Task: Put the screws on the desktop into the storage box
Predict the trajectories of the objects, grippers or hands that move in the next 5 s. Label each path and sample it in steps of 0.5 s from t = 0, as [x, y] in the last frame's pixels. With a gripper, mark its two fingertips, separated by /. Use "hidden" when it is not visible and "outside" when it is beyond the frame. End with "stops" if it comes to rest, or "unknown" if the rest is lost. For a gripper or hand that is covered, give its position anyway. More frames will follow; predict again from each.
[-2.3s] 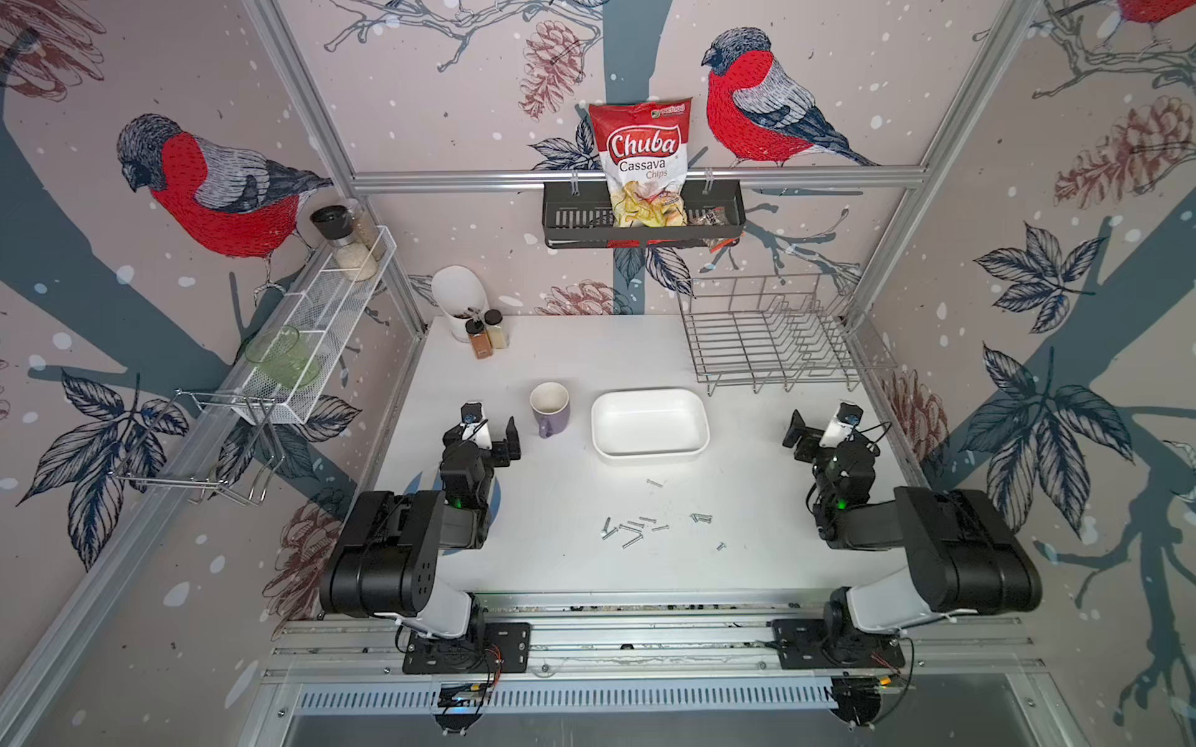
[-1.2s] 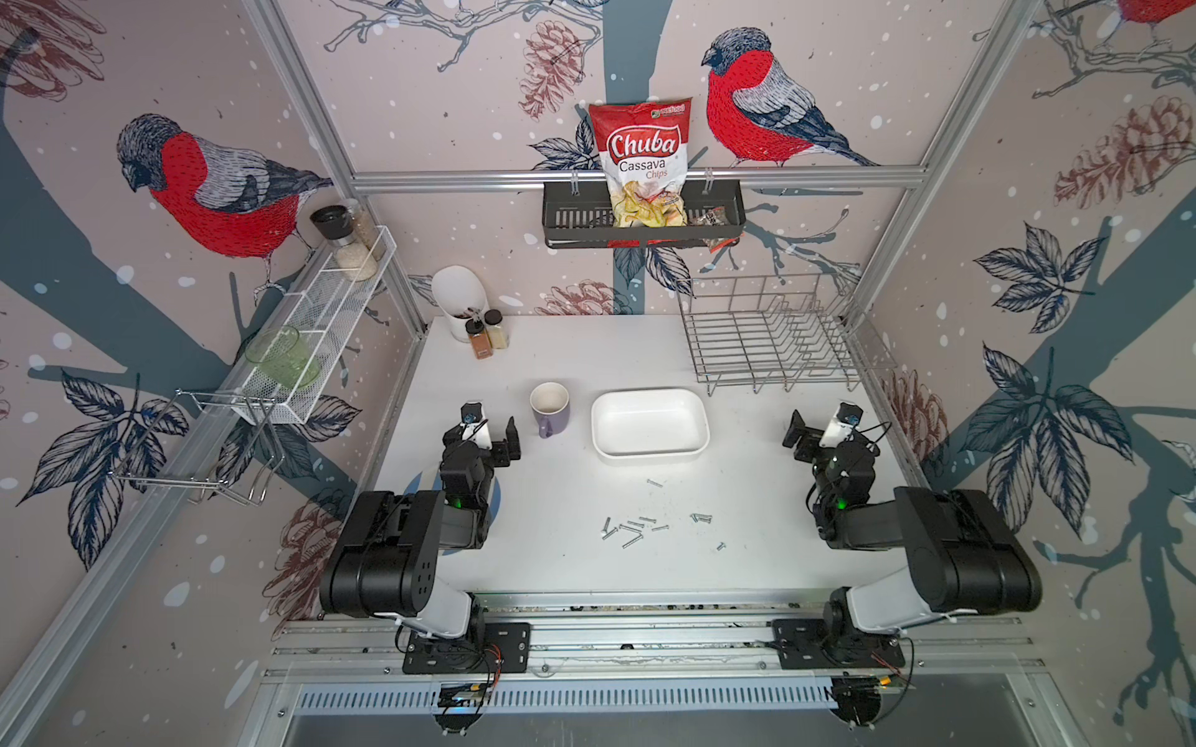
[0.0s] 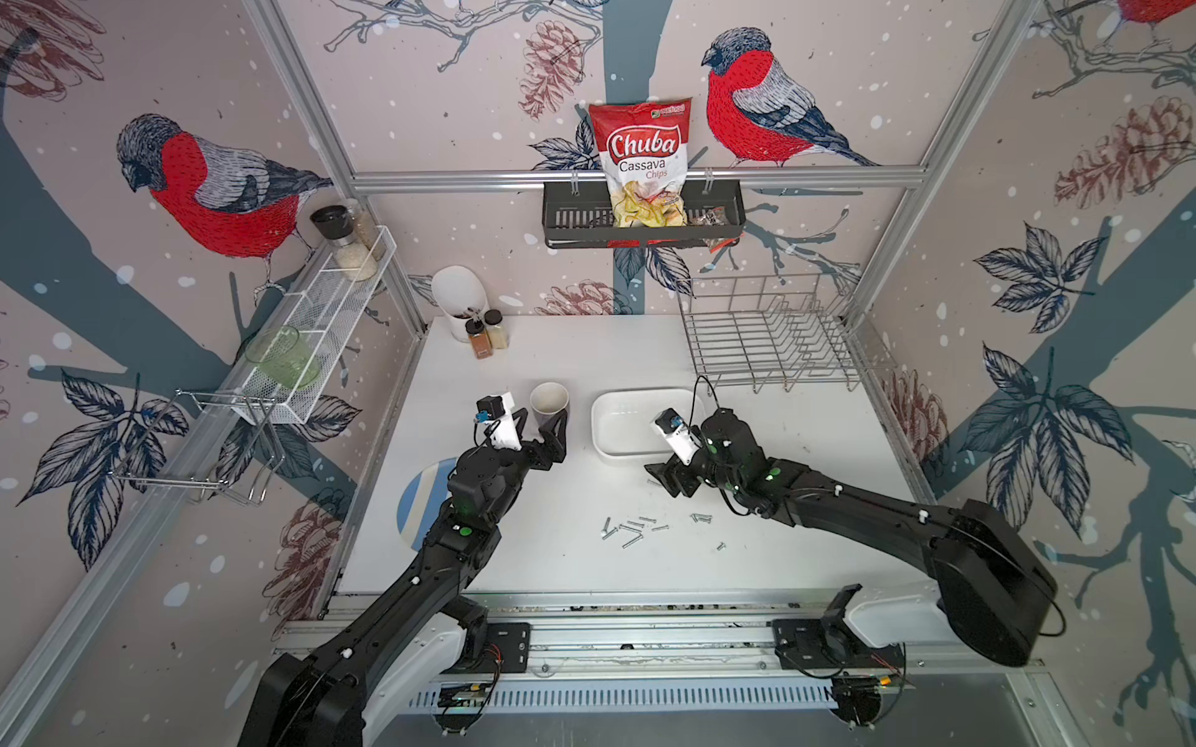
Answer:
left black gripper: [523, 409]/[564, 409] [544, 435]/[584, 438] [551, 446]/[590, 452] [553, 446]/[592, 453] [557, 448]/[594, 455] [601, 457]/[632, 475] [632, 486]/[654, 499] [642, 505]/[657, 512] [646, 513]/[657, 521] stops
right black gripper: [645, 467]/[675, 448] [648, 479]/[668, 465] [650, 484]/[662, 474] [649, 484]/[657, 477] [650, 481]/[657, 475] [666, 432]/[673, 427] [668, 416]/[676, 410] stops

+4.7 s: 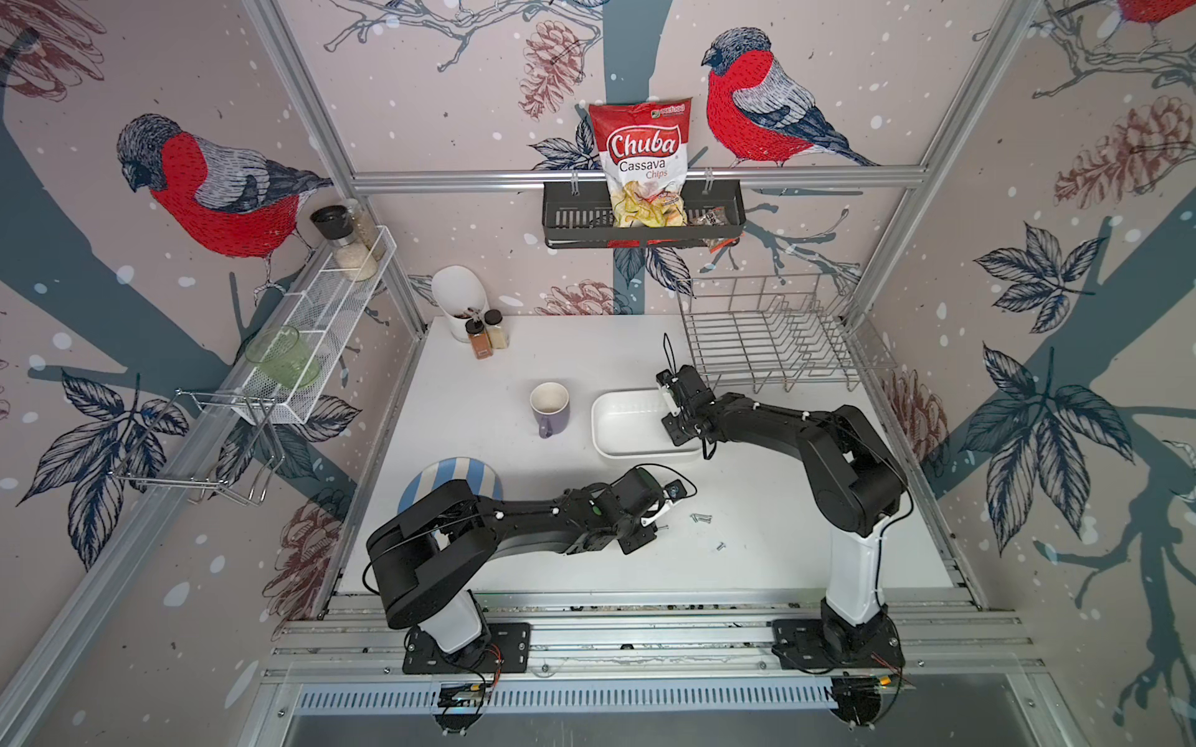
left black gripper: [647, 517]/[658, 529] [651, 521]/[660, 530] [658, 519]/[667, 527] [654, 515]/[663, 523] [632, 454]/[639, 458] [631, 412]/[639, 416] [607, 422]/[617, 426] [592, 436]/[604, 440] stops
right black gripper: [662, 422]/[669, 416] [664, 420]/[673, 412] [667, 416]/[676, 409] [678, 407]/[688, 402] [691, 405]/[705, 400] [666, 463]/[681, 453] [653, 520]/[665, 510] [650, 534]/[660, 525] [652, 531]/[660, 525] [657, 524]/[664, 517] [664, 499]/[671, 492]

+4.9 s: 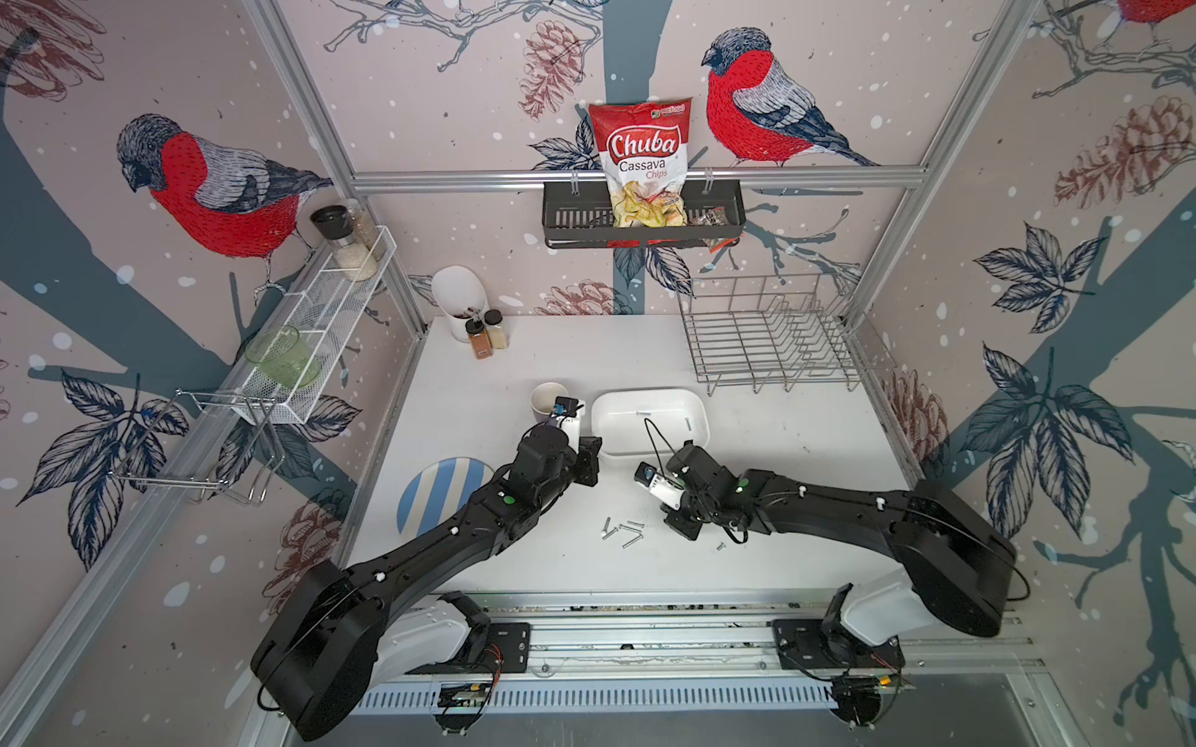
small grey screw: [632, 542] [632, 542] [632, 542] [632, 542] hidden hidden hidden hidden hidden hidden [683, 474]
small grey screw: [632, 529] [632, 529] [632, 529] [632, 529] [632, 529] [632, 529] [632, 529] hidden hidden hidden [614, 488]
left black gripper: [589, 435]/[602, 437] [595, 478]/[610, 482] [607, 518]/[623, 526] [612, 534]/[627, 543] [617, 533]/[630, 543] [623, 533]/[633, 542] [629, 533]/[638, 542] [635, 536]/[643, 544] [642, 513]/[650, 520] [645, 455]/[653, 460] [639, 428]/[647, 431]
right black gripper: [662, 517]/[669, 510] [673, 439]/[680, 434] [677, 419]/[685, 414] [665, 424]/[673, 418] [666, 424]/[674, 418] [667, 424]/[676, 417] [669, 422]/[678, 415] [672, 416]/[683, 410] [681, 422]/[693, 416] [691, 455]/[706, 449] [698, 476]/[714, 468]

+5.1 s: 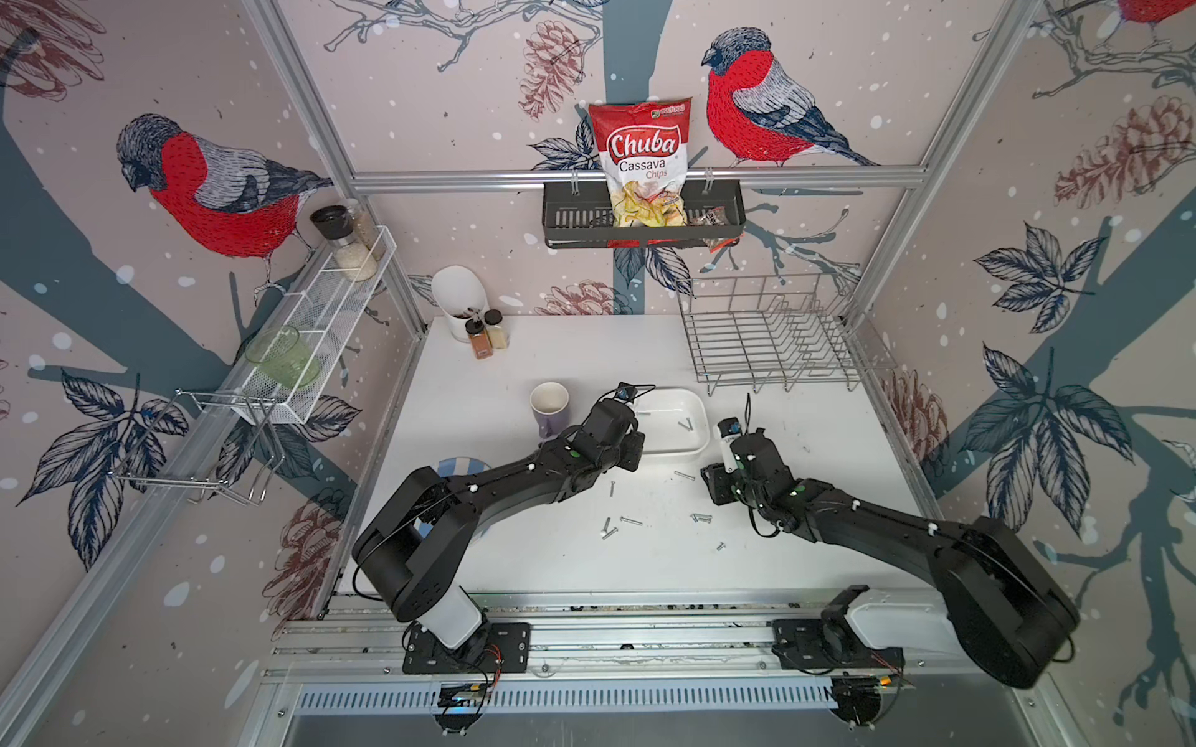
left black gripper: [637, 430]/[645, 433] [615, 461]/[624, 465] [607, 469]/[619, 471] [611, 472]/[622, 475] [614, 475]/[625, 479] [617, 478]/[628, 482] [619, 478]/[630, 482] [619, 476]/[630, 480] [605, 482]/[617, 487] [592, 488]/[603, 493] [591, 489]/[602, 495]
right black gripper: [701, 471]/[718, 463] [675, 465]/[690, 458] [675, 465]/[688, 458] [671, 471]/[684, 463] [666, 477]/[679, 469] [665, 484]/[678, 474] [656, 474]/[667, 467] [650, 474]/[660, 469] [655, 446]/[664, 441] [660, 417]/[668, 413] [660, 416]/[667, 411]

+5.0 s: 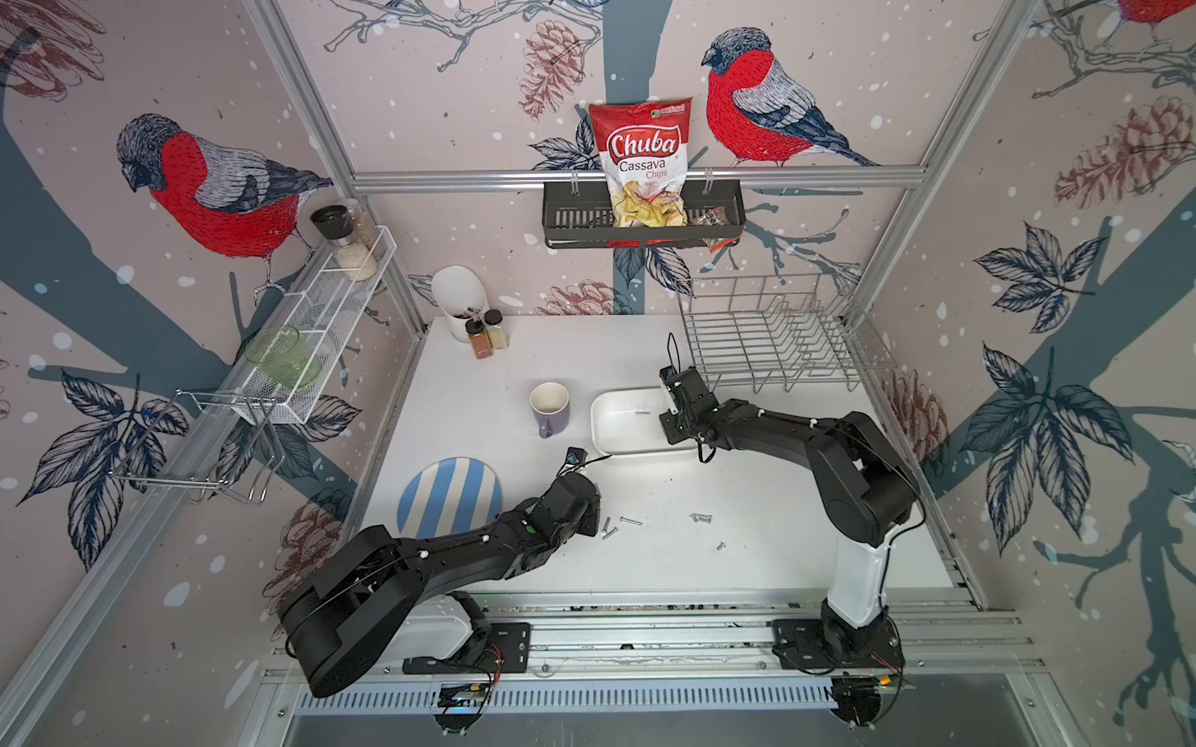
left black gripper: [591, 489]/[602, 495] [598, 489]/[609, 495] [602, 487]/[613, 493] [609, 485]/[620, 490] [616, 484]/[627, 489] [614, 481]/[626, 487] [610, 480]/[622, 486] [611, 484]/[622, 489] [617, 484]/[625, 489] [618, 475]/[626, 479] [629, 427]/[636, 431]
right black gripper: [660, 416]/[667, 411] [658, 418]/[665, 413] [658, 416]/[667, 411] [660, 416]/[671, 411] [661, 417]/[672, 411] [662, 433]/[675, 426] [662, 462]/[677, 454] [658, 472]/[673, 463] [659, 471]/[674, 462] [660, 472]/[676, 463] [652, 499]/[669, 487]

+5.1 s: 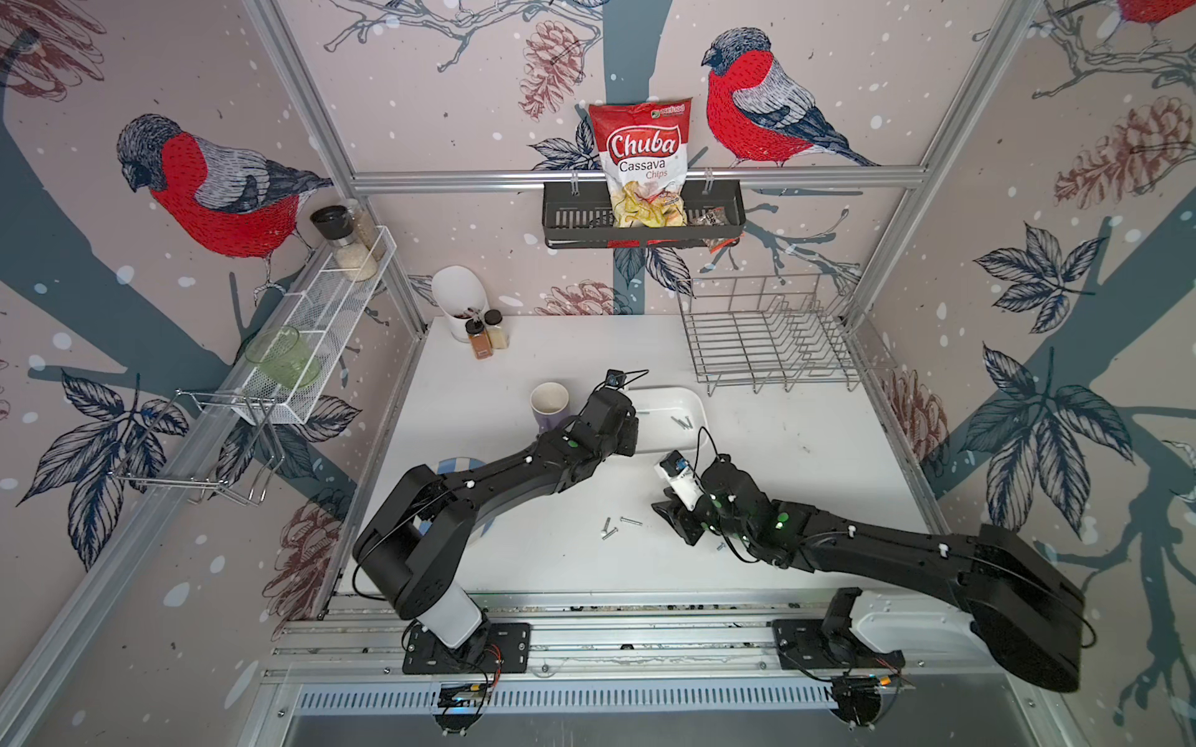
small grey screw: [632, 521] [632, 521] [632, 521] [632, 521] hidden hidden hidden hidden hidden [680, 430] [680, 430]
left black gripper: [632, 415]/[639, 418] [639, 409]/[646, 415] [603, 416]/[614, 420] [585, 435]/[597, 438] [572, 468]/[586, 470] [584, 489]/[599, 492] [600, 508]/[615, 513] [605, 517]/[619, 523] [606, 524]/[617, 530] stops
right black gripper: [650, 506]/[667, 493] [633, 532]/[646, 521] [627, 524]/[637, 516] [630, 512]/[637, 507] [643, 480]/[650, 475] [652, 455]/[659, 449] [660, 431]/[667, 425] [658, 424]/[667, 418] [659, 433]/[672, 425] [666, 454]/[681, 444] [671, 457]/[687, 444]

